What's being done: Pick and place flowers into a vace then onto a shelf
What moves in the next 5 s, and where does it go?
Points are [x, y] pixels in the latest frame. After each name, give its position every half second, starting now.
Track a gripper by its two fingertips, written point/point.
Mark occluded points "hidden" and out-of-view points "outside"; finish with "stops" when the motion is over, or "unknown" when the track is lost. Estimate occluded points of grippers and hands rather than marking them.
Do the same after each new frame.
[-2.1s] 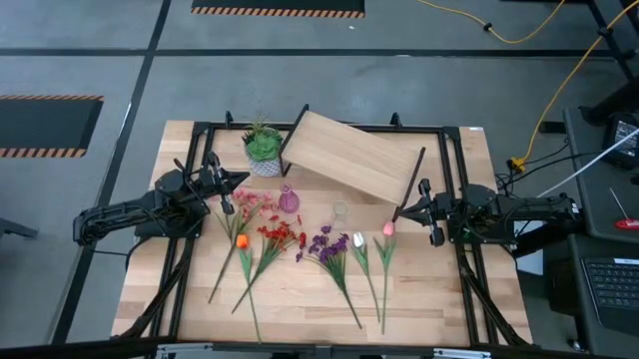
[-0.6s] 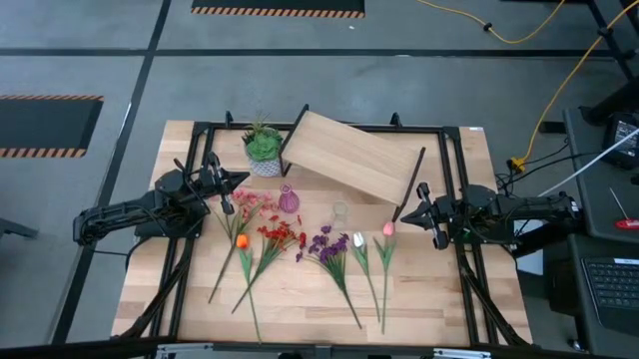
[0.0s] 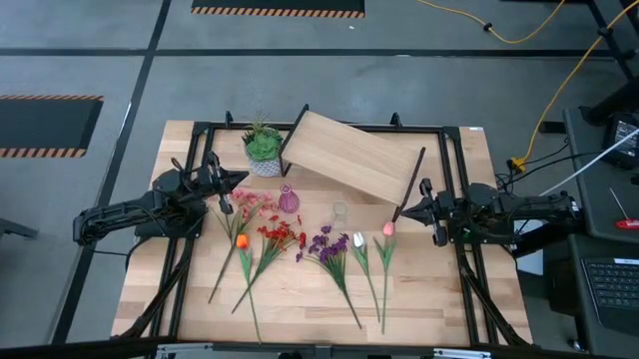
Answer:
robot's left gripper: [249, 174]/[249, 174] [255, 191]/[255, 191] [269, 199]/[269, 199] [276, 209]/[276, 209] [276, 203]/[276, 203] [277, 201]/[277, 201] [277, 201]/[277, 201] [276, 196]/[276, 196] stops
robot's right gripper: [402, 214]/[402, 214] [397, 204]/[397, 204] [387, 222]/[387, 222] [380, 241]/[380, 241] [381, 253]/[381, 253] [392, 258]/[392, 258] [388, 259]/[391, 257] [385, 261]/[395, 254] [385, 264]/[396, 258] stops

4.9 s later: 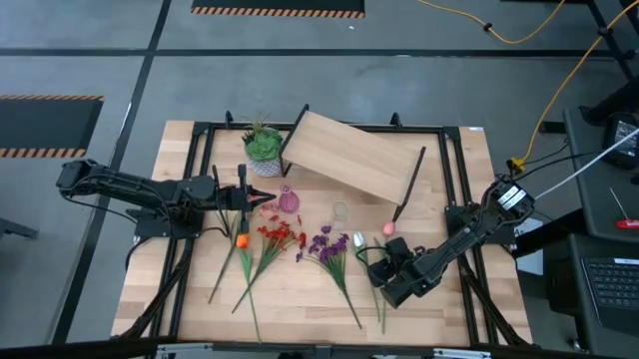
pink tulip: [385, 269] [392, 268] [389, 255] [384, 240] [379, 226] [376, 222] [373, 217] [373, 206] [372, 193] [355, 193] [344, 192]
robot's right gripper: [382, 261]/[391, 257] [389, 258]/[389, 258] [394, 255]/[394, 255] [386, 241]/[386, 241] [378, 229]/[378, 229] [371, 223]/[371, 223] [370, 221]/[370, 221] [372, 206]/[372, 206] [372, 196]/[372, 196] [346, 194]/[346, 194] [338, 192]/[338, 192]

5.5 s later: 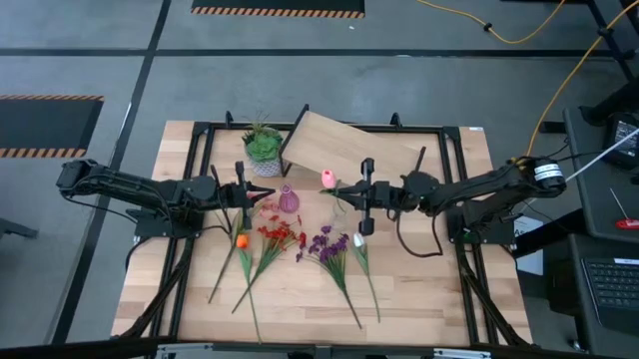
robot's left gripper: [275, 191]/[275, 191] [275, 191]/[275, 191] [275, 191]/[275, 191] [275, 191]/[275, 191] [275, 191]/[275, 191] [275, 191]/[275, 191] [275, 191]/[275, 191] [276, 194]/[276, 194] [276, 196]/[276, 196] [277, 218]/[277, 218] [278, 236]/[278, 236]
robot's right gripper: [332, 193]/[332, 193] [340, 195]/[340, 195] [338, 197]/[338, 197] [334, 202]/[334, 202] [335, 203]/[335, 198] [334, 203]/[336, 193] [342, 204]/[343, 191] [346, 205]/[346, 203] [360, 225]/[360, 225] [367, 248]/[367, 248] [373, 256]/[373, 256]

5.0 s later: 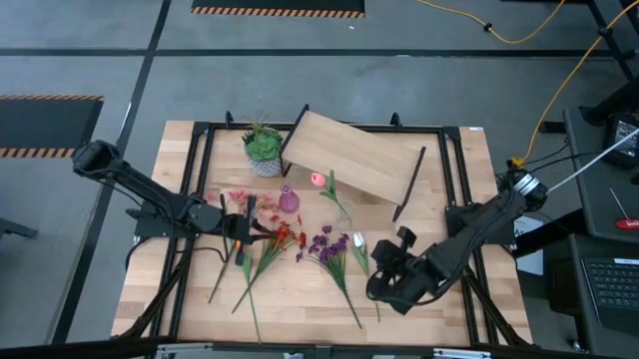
white tulip: [366, 270] [366, 270] [366, 270] [366, 270] [366, 270] [367, 269] [371, 266] [379, 257] [387, 249] [384, 241] [374, 234]
robot's left gripper: [278, 236]/[278, 236] [278, 237]/[278, 237] [278, 237]/[278, 238] [278, 237]/[278, 238] [278, 238]/[278, 238] [278, 237]/[278, 238] [278, 237]/[278, 238] [278, 237]/[278, 237] [278, 237]/[278, 237] [280, 226]/[280, 226] [283, 220]/[283, 220]
robot's right gripper: [373, 256]/[373, 256] [373, 261]/[375, 259] [371, 265]/[380, 256] [365, 271]/[375, 261] [364, 273]/[373, 263] [362, 270]/[373, 260] [367, 264]/[370, 261] [378, 261]/[379, 260] [391, 252]/[391, 252] [390, 239]/[390, 239] [373, 235]/[373, 234]

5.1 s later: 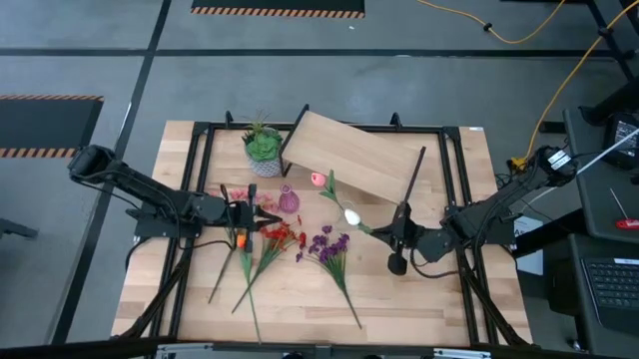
white tulip: [371, 232] [367, 222] [362, 211] [357, 201] [351, 196] [347, 198] [349, 200] [347, 200] stops
robot's right gripper: [370, 234]/[370, 234] [367, 233]/[367, 232] [365, 215]/[365, 215] [354, 205]/[354, 205] [347, 196]/[347, 196] [341, 200]/[341, 200] [353, 198]/[353, 197] [345, 199]/[345, 199] [343, 201]/[344, 198] [342, 204]/[344, 197] [344, 200]/[346, 193]

